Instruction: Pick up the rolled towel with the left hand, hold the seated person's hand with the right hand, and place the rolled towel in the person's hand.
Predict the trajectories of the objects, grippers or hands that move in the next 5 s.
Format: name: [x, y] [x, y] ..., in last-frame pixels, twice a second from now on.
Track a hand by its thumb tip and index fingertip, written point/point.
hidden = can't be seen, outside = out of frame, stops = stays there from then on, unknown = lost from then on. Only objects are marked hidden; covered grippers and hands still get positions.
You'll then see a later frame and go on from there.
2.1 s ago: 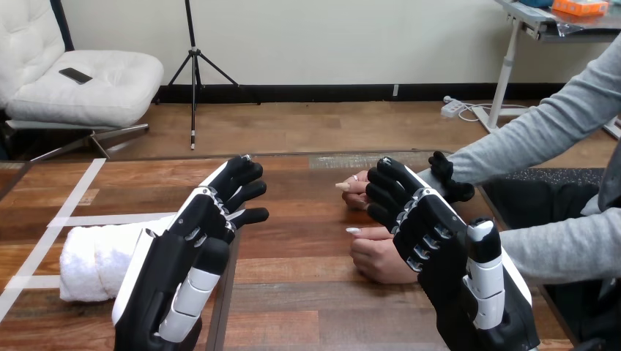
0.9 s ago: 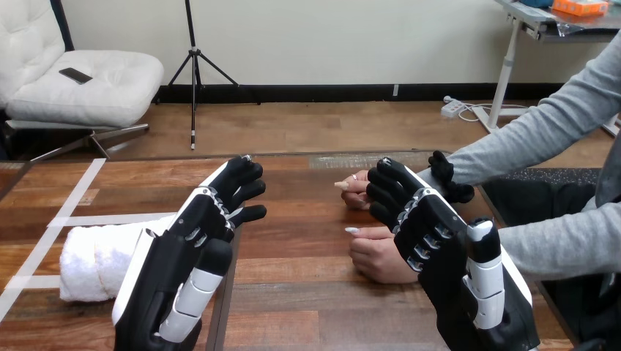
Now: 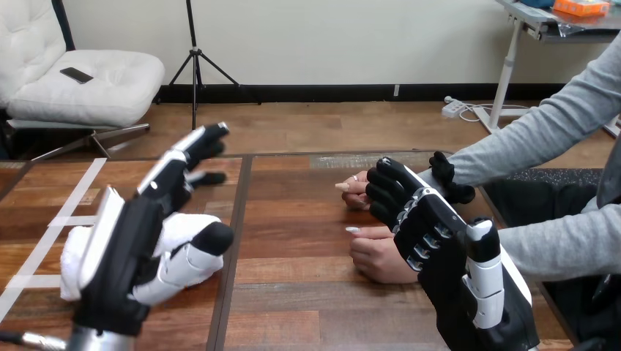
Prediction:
left robot hand: [228, 233]/[226, 127] [219, 217]/[210, 113] [211, 201]/[193, 100] [217, 208]/[193, 108] [223, 215]/[194, 116] [223, 223]/[192, 128] [214, 234]/[186, 147] [206, 245]/[180, 167] [207, 254]/[182, 179] [206, 260]/[180, 189] [207, 265]/[182, 193]

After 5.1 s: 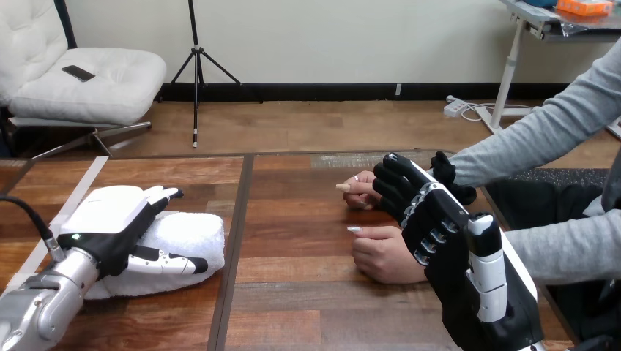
left robot hand: [207, 266]/[182, 194] [204, 276]/[185, 198] [202, 281]/[187, 201] [202, 280]/[187, 200] [201, 279]/[185, 200] [195, 281]/[183, 201] [189, 283]/[181, 205] [188, 288]/[183, 212] [189, 295]/[187, 218] [186, 298]/[189, 220] [184, 302]/[191, 221]

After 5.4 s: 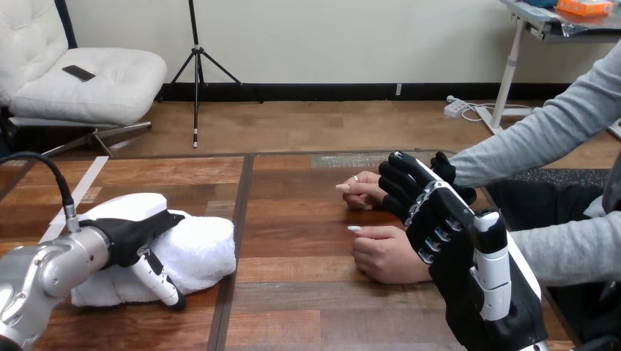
white rolled towel: [152, 262] [155, 264] [158, 266] [162, 268] [165, 271] [170, 269] [178, 261] [185, 253] [199, 255] [211, 256] [219, 258]
left robot hand: [181, 305]/[192, 223] [181, 303]/[193, 224] [180, 300]/[194, 226] [185, 301]/[197, 227] [189, 303]/[200, 227] [198, 298]/[202, 223] [212, 286]/[204, 210] [226, 273]/[206, 197] [243, 273]/[209, 196] [258, 273]/[211, 196] [267, 272]/[205, 197]
right robot hand: [487, 214]/[395, 153] [488, 214]/[397, 153] [489, 213]/[400, 152] [489, 213]/[400, 152] [489, 213]/[400, 152] [489, 213]/[400, 152] [490, 213]/[400, 153] [490, 213]/[401, 153] [481, 214]/[402, 154] [471, 213]/[401, 155] [453, 207]/[394, 152]

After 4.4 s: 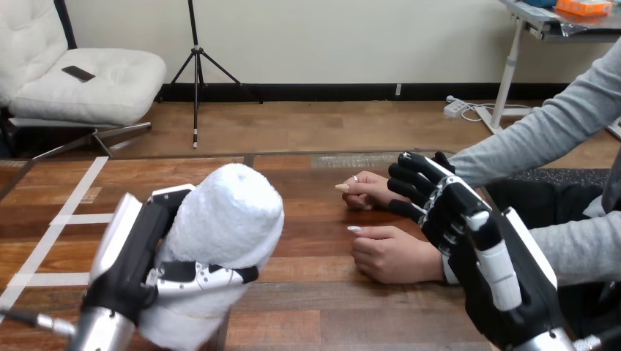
white rolled towel: [210, 256] [218, 258] [223, 256] [223, 255] [220, 253] stops
left robot hand: [256, 273]/[213, 196] [266, 272]/[206, 197] [272, 270]/[205, 196] [272, 269]/[205, 196] [269, 267]/[201, 195] stops
right robot hand: [475, 214]/[403, 155] [457, 208]/[396, 152] [438, 207]/[386, 153] [422, 213]/[385, 155] [412, 222]/[390, 159] [408, 231]/[396, 165] [406, 240]/[400, 173] [409, 253]/[404, 183] [414, 270]/[407, 196] [419, 272]/[411, 204] [423, 276]/[414, 208]

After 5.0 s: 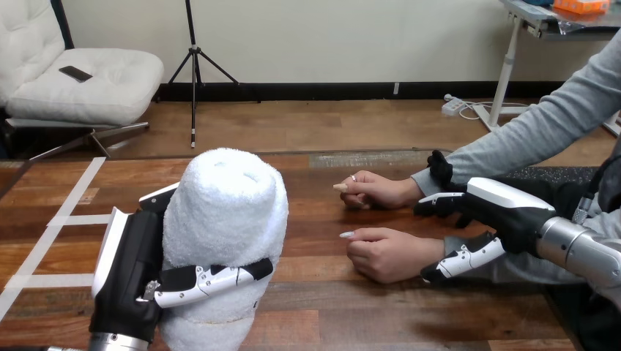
right robot hand: [423, 276]/[414, 208] [432, 284]/[419, 217] [435, 290]/[422, 227] [438, 292]/[423, 231] [440, 294]/[422, 233] [442, 291]/[424, 230] [439, 292]/[424, 228] [437, 293]/[423, 227] [437, 292]/[425, 226] [436, 291]/[426, 225] [434, 287]/[426, 224]
person's left hand (nearer): [341, 235]/[349, 250] [339, 236]/[348, 250] [339, 236]/[348, 250] [338, 236]/[348, 250] [337, 238]/[347, 251] [332, 242]/[343, 253] [330, 244]/[341, 253] [328, 245]/[338, 253] stops

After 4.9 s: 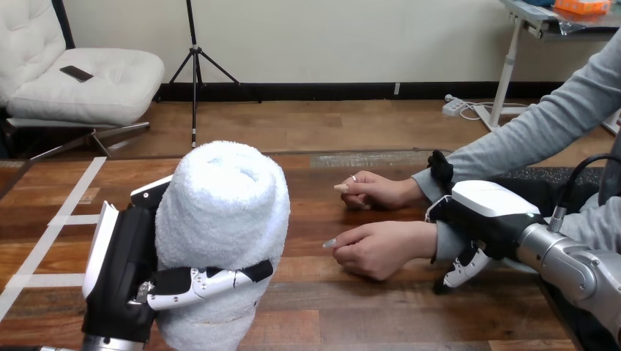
white rolled towel: [220, 247] [220, 247] [220, 247] [220, 247] [221, 248] [221, 248] [221, 248] [220, 247] [220, 247] [220, 246] [213, 234]
left robot hand: [272, 269]/[195, 182] [272, 269]/[195, 182] [272, 269]/[195, 182] [272, 269]/[195, 182] [272, 269]/[196, 183] [272, 270]/[197, 183] [272, 270]/[196, 183] [272, 270]/[195, 182] [271, 269]/[195, 182] [271, 267]/[197, 183] [261, 250]/[190, 172]
right robot hand: [435, 289]/[426, 224] [431, 280]/[425, 223] [427, 272]/[424, 220] [421, 264]/[423, 214] [419, 260]/[422, 212] [418, 257]/[422, 211] [418, 256]/[423, 210] [417, 255]/[423, 210] [417, 254]/[423, 209] [415, 253]/[421, 208] [413, 251]/[420, 205]
person's left hand (nearer): [323, 245]/[335, 253] [323, 241]/[334, 251] [323, 232]/[333, 243] [325, 215]/[332, 229] [324, 208]/[331, 223] [324, 205]/[331, 220] [325, 203]/[331, 219] [326, 201]/[331, 218] [325, 199]/[331, 216] [323, 197]/[329, 214] [322, 194]/[328, 211]

